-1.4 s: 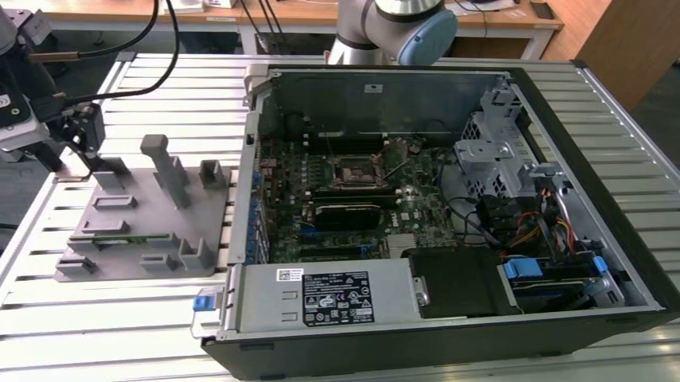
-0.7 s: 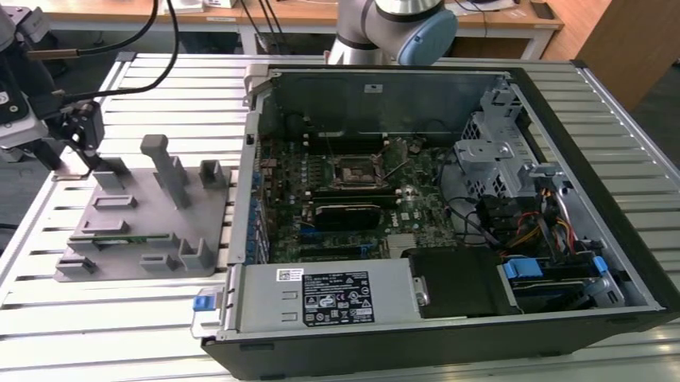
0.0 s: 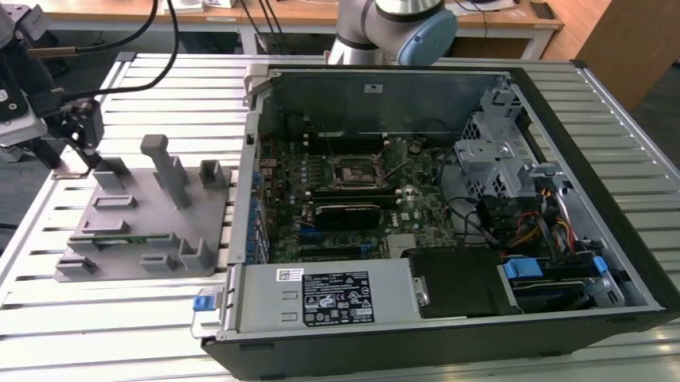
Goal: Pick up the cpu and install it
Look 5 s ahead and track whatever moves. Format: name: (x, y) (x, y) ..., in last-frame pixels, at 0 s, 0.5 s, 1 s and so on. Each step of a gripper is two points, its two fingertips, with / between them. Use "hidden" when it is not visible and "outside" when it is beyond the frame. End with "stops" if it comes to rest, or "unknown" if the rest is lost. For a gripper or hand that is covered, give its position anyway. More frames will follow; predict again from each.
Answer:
square silver CPU: (70, 167) (70, 166) (70, 165) (69, 164) (68, 162) (67, 161) (66, 160) (66, 159) (65, 159) (63, 155) (62, 154)
gripper: (92, 165)/(57, 165) (91, 164)/(57, 164) (91, 163)/(56, 164) (91, 163)/(56, 163) (89, 161)/(55, 161) (89, 160)/(54, 160) (87, 158)/(52, 158) (87, 157)/(52, 157) (87, 157)/(51, 157) (84, 153)/(49, 153) (83, 152)/(47, 152)

